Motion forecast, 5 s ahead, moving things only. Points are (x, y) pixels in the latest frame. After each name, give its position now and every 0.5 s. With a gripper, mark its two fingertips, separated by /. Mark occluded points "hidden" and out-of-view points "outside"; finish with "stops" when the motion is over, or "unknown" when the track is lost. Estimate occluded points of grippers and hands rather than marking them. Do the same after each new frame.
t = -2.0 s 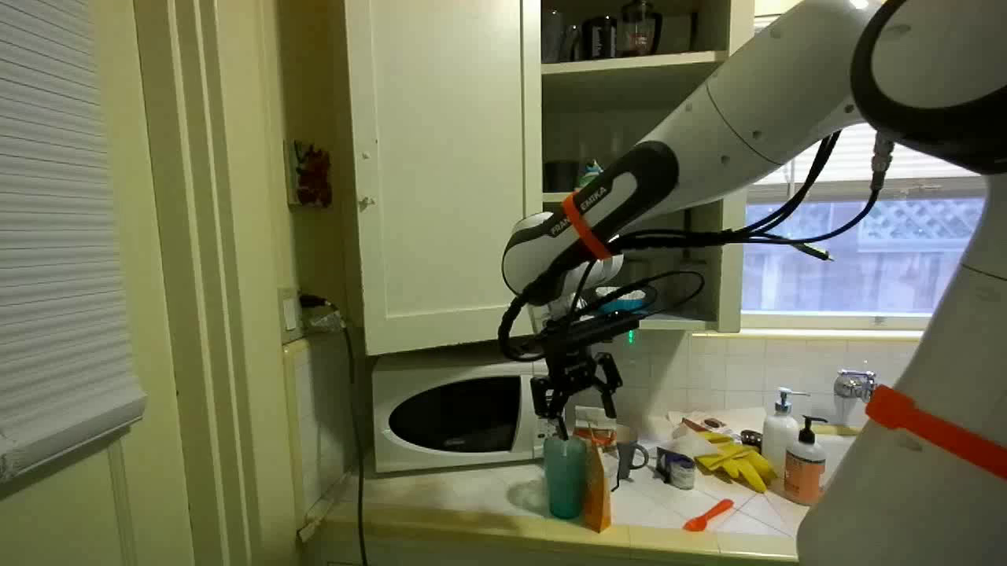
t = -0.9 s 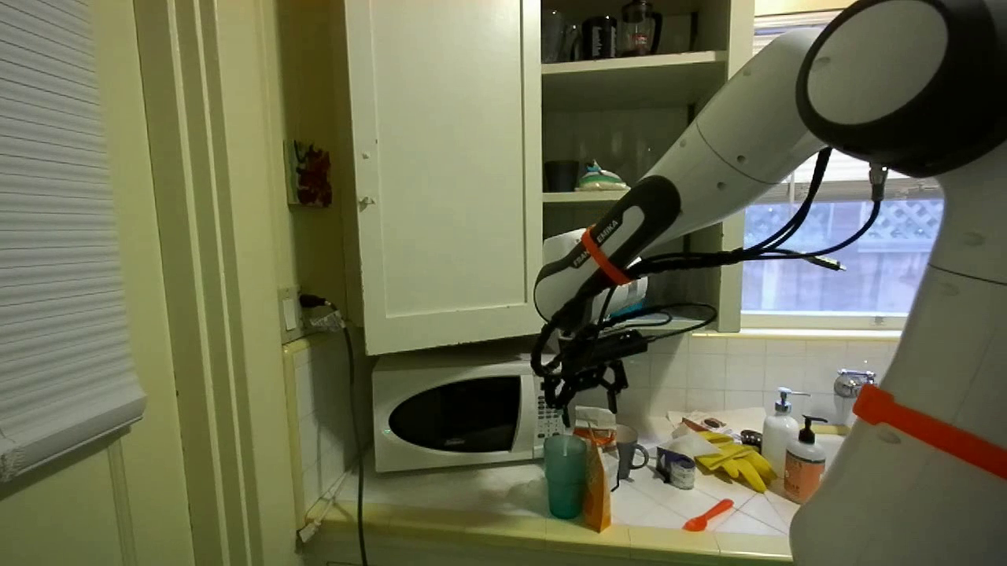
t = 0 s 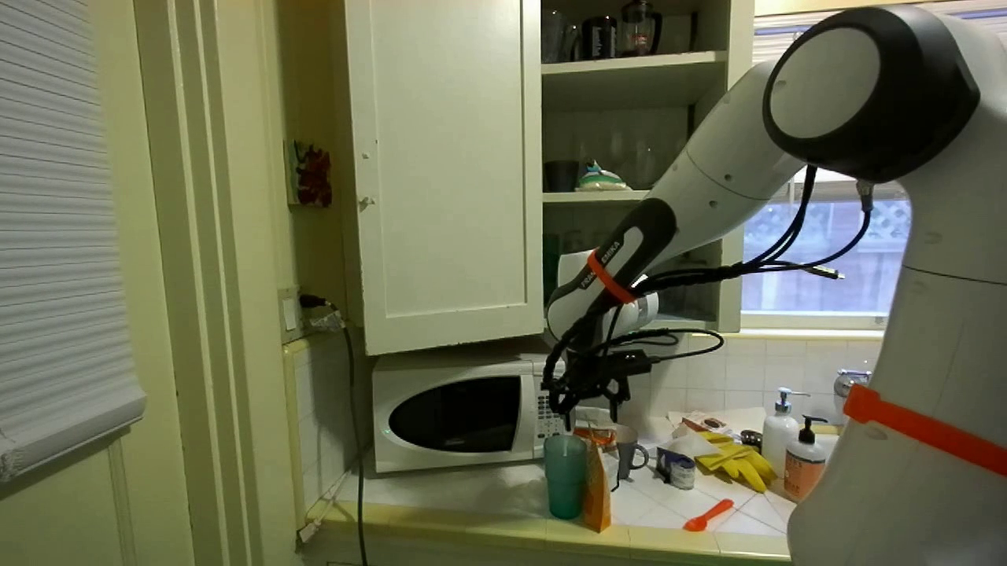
orange pouch: (596, 486) (596, 486) (596, 486) (596, 483) (595, 472) (594, 441) (595, 406) (595, 382) (596, 358) (596, 336) (595, 316)
gripper: (612, 420)/(570, 429) (615, 431)/(574, 439) (605, 446)/(588, 449) (597, 445)/(596, 445) (600, 437)/(600, 437) (604, 405)/(604, 405) (607, 371)/(606, 371) (607, 340)/(606, 341) (607, 314)/(607, 314) (607, 309)/(607, 309) (608, 286)/(607, 286)

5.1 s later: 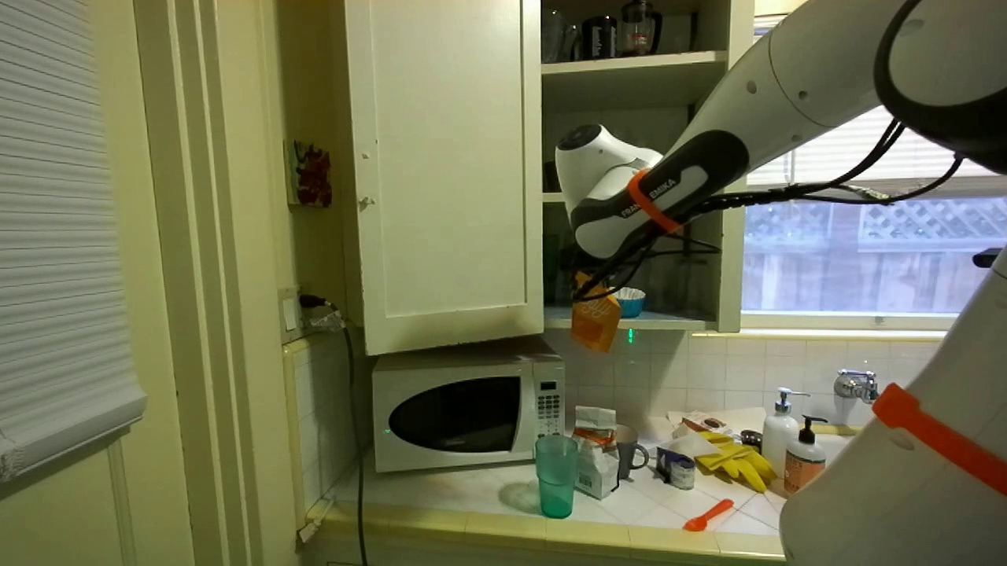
orange pouch: (595, 313) (593, 297) (593, 285) (593, 284) (591, 285) (586, 283) stops
gripper: (608, 284)/(607, 284) (608, 271)/(607, 271) (608, 255)/(607, 255) (607, 258)/(606, 258) (603, 258)/(602, 258) (595, 257)/(594, 257) (599, 255)/(581, 250) (601, 250)/(568, 241) (604, 244)/(571, 234) (612, 247)/(576, 236) (616, 274)/(578, 260)

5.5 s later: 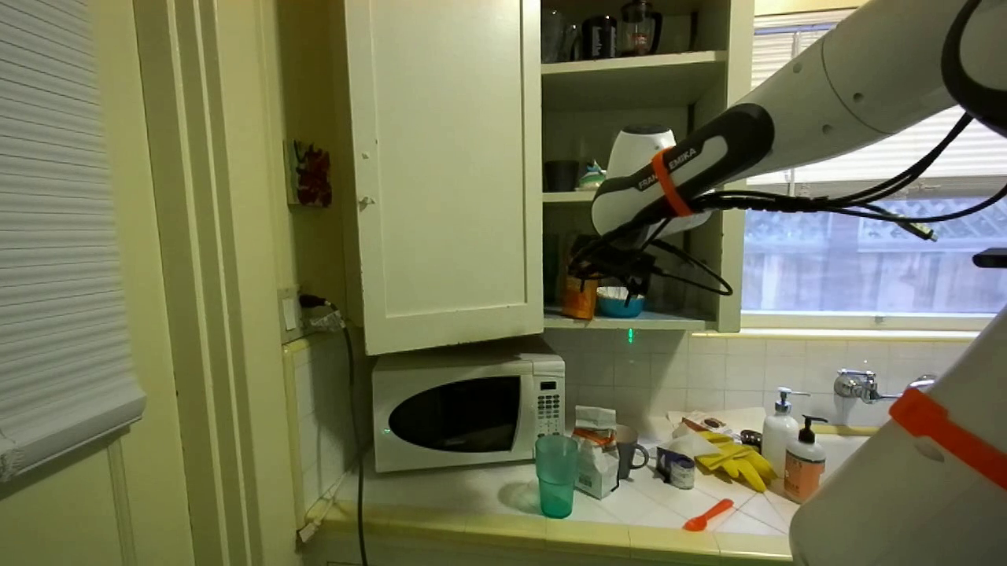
white bag with orange label: (593, 454) (593, 454) (593, 454) (593, 454) (593, 454) (593, 454) (593, 456) (592, 457) (587, 434) (582, 406) (578, 373)
gripper: (626, 305)/(585, 292) (637, 344)/(595, 338) (638, 352)/(596, 348) (640, 376)/(602, 379) (626, 393)/(592, 400) (615, 408)/(586, 415) (603, 419)/(592, 422) (598, 417)/(597, 418) (594, 403)/(593, 403) (589, 370)/(588, 370) (588, 343)/(587, 343)

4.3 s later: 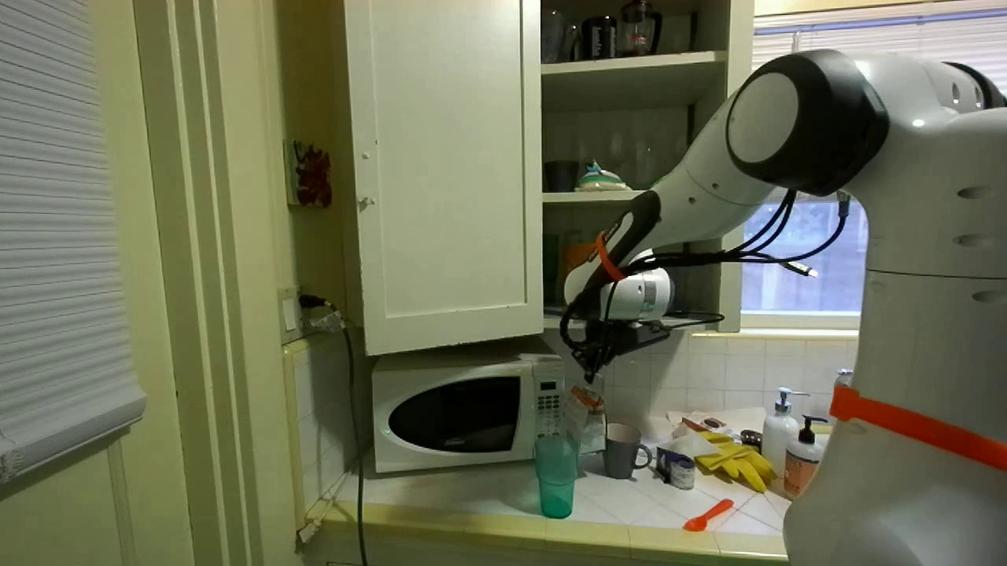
white bag with orange label: (584, 417) (579, 384) (575, 351) (571, 320) (576, 308) (581, 295) (581, 287) (575, 286) (568, 285) stops
gripper: (590, 382)/(589, 382) (588, 352)/(587, 352) (584, 320)/(583, 320) (581, 289)/(580, 289) (587, 270)/(586, 270) (594, 254)/(593, 254) (593, 256)/(592, 256) (581, 256)/(580, 256) (575, 256)/(574, 256) (570, 255)/(566, 256) (577, 254)/(556, 261)

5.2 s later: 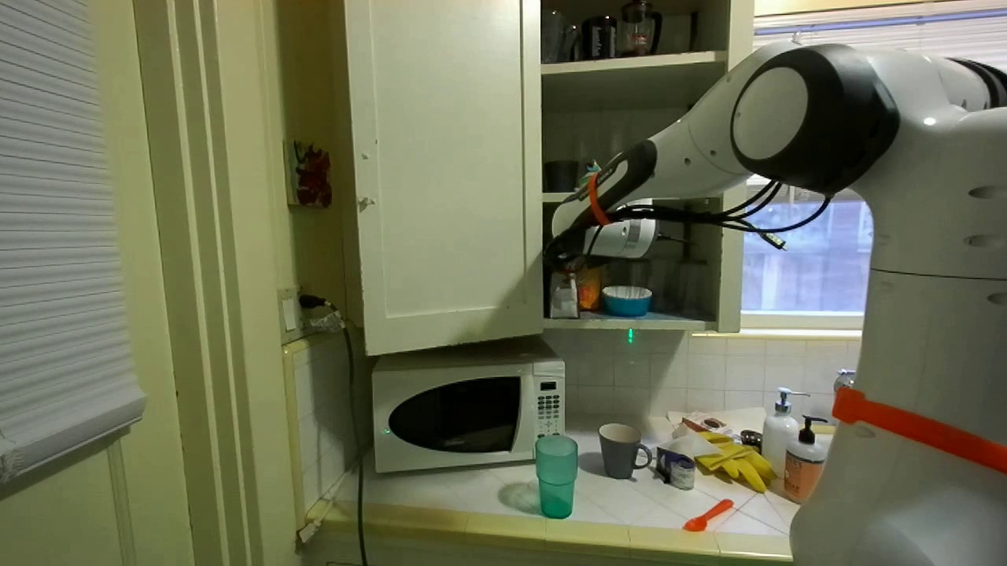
gripper: (580, 250)/(552, 259) (590, 246)/(559, 255) (600, 247)/(567, 251) (598, 249)/(563, 249) (626, 266)/(587, 261) (657, 308)/(614, 298) (688, 352)/(643, 337) (718, 382)/(674, 359) (724, 415)/(684, 385) (723, 424)/(685, 393) (729, 447)/(687, 417)

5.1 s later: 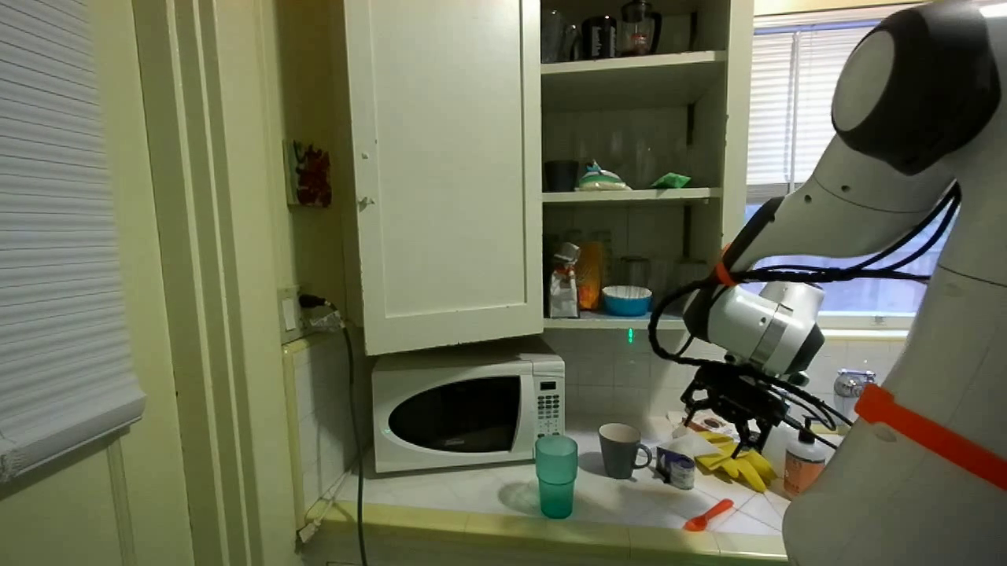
orange plastic spoon: (708, 516) (708, 516) (708, 516) (708, 516) (708, 516) (708, 516) (708, 513) (706, 502) (694, 473) (685, 444) (680, 424)
gripper: (732, 455)/(688, 426) (742, 479)/(693, 460) (751, 502)/(701, 488) (753, 510)/(703, 497) (737, 510)/(700, 499) (731, 511)/(689, 497) (721, 515)/(705, 510) (708, 509)/(703, 507) (694, 477)/(689, 475) (687, 441)/(682, 439) (682, 417)/(678, 415)

